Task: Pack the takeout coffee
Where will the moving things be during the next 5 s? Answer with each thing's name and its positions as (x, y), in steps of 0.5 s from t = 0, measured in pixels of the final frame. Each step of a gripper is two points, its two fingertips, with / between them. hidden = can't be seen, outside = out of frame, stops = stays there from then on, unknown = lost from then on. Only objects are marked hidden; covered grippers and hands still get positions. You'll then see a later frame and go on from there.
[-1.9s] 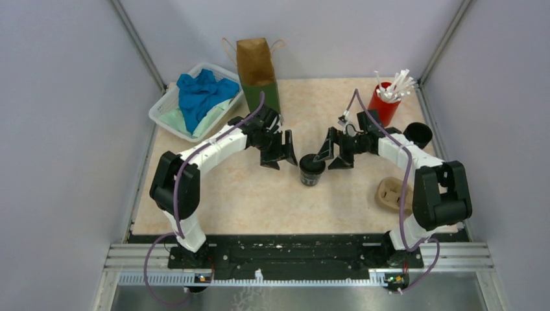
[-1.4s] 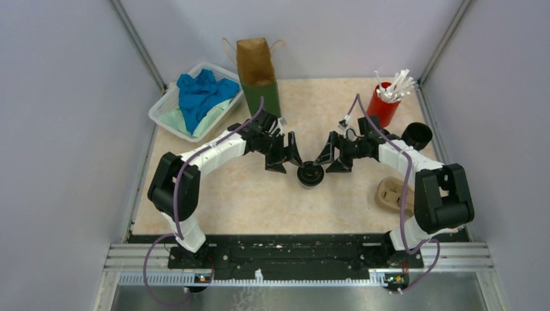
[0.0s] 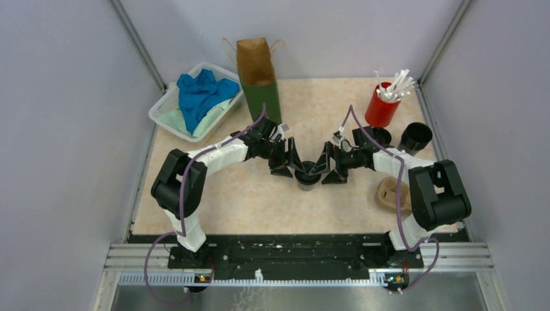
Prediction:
robot's left gripper: (293, 176)/(305, 171) (293, 175)/(305, 170) (293, 176)/(305, 171) (293, 176)/(306, 171) (295, 176)/(306, 172) (290, 176)/(305, 170) (288, 172)/(304, 164) (285, 168)/(295, 162) (288, 171)/(296, 166) stops
robot's right gripper: (309, 174)/(321, 182) (307, 175)/(319, 183) (308, 179)/(319, 186) (312, 167)/(322, 176) (313, 171)/(318, 180) (312, 168)/(319, 176) (311, 166)/(318, 174) (317, 164)/(322, 171) (317, 165)/(322, 171) (319, 163)/(325, 172) (322, 168)/(326, 174)

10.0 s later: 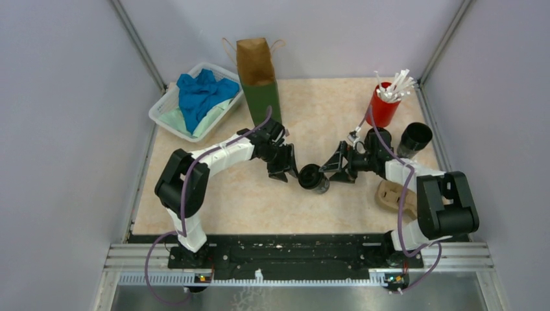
black lidded coffee cup: (314, 179) (318, 179) (326, 183) stops
robot's left gripper: (288, 180)/(300, 177) (293, 180)/(305, 178) (300, 178)/(314, 175) (299, 178)/(316, 174) (308, 182)/(324, 178) (309, 188)/(322, 185) stops
robot's right gripper: (319, 170)/(329, 179) (325, 167)/(335, 177) (330, 169)/(340, 180) (336, 165)/(348, 177) (334, 169)/(343, 180) (333, 178)/(339, 188) (333, 174)/(341, 186) (333, 174)/(336, 184) (334, 165)/(340, 176) (329, 171)/(332, 180) (330, 164)/(337, 174)

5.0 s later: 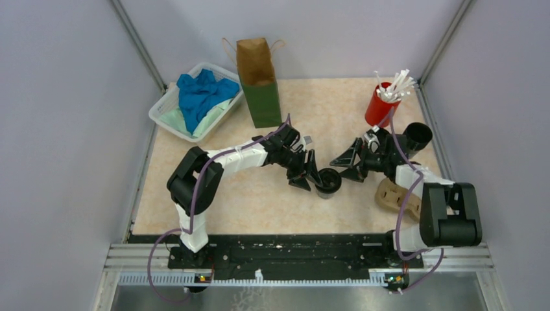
black lidded coffee cup: (328, 183) (327, 183) (324, 181) (323, 180) (323, 180) (323, 179) (323, 178) (322, 179) (319, 178) stops
robot's left gripper: (310, 188)/(321, 184) (310, 188)/(321, 184) (310, 188)/(321, 184) (309, 187)/(320, 182) (307, 186)/(319, 181) (304, 183)/(319, 178) (302, 177)/(321, 171) (306, 173)/(323, 167) (303, 174)/(320, 170) stops
robot's right gripper: (330, 163)/(338, 174) (331, 181)/(336, 189) (332, 164)/(338, 173) (325, 169)/(328, 174) (324, 162)/(330, 171) (325, 163)/(331, 171) (325, 163)/(333, 174) (327, 173)/(334, 185) (322, 174)/(328, 187) (327, 172)/(333, 180) (325, 172)/(329, 178)

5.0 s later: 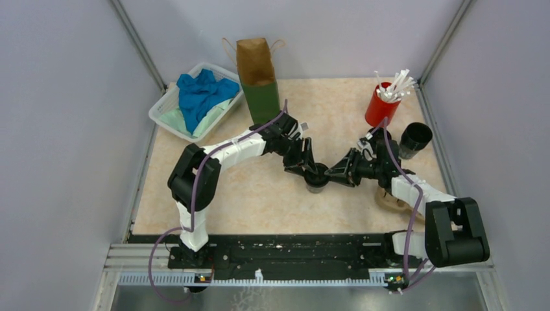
robot's left gripper: (306, 175)/(318, 172) (305, 177)/(316, 174) (304, 178)/(315, 176) (304, 179)/(314, 176) (301, 181)/(316, 177) (296, 181)/(314, 175) (299, 175)/(313, 170) (300, 178)/(309, 174) (295, 178)/(311, 172) (299, 182)/(313, 177) (300, 182)/(313, 178)
robot's right gripper: (325, 173)/(328, 178) (323, 174)/(325, 178) (320, 169)/(326, 177) (318, 168)/(321, 172) (318, 166)/(324, 174) (318, 168)/(326, 176) (318, 168)/(325, 176) (317, 172)/(322, 179) (318, 163)/(329, 173) (322, 185)/(332, 195) (317, 183)/(324, 192)

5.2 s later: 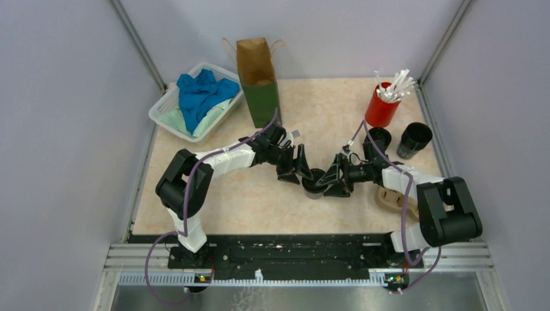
black lidded coffee cup: (315, 183) (314, 182) (311, 176) (311, 173) (311, 167) stops
robot's left gripper: (300, 182)/(313, 178) (301, 182)/(313, 179) (301, 182)/(312, 178) (301, 181)/(312, 178) (297, 173)/(313, 167) (300, 165)/(315, 159) stops
robot's right gripper: (316, 184)/(323, 194) (318, 184)/(321, 192) (316, 166)/(321, 178) (315, 166)/(324, 176) (315, 163)/(322, 172) (319, 158)/(326, 169) (320, 154)/(327, 164) (321, 154)/(327, 167) (314, 148)/(321, 159) (314, 155)/(319, 164) (314, 156)/(322, 167)

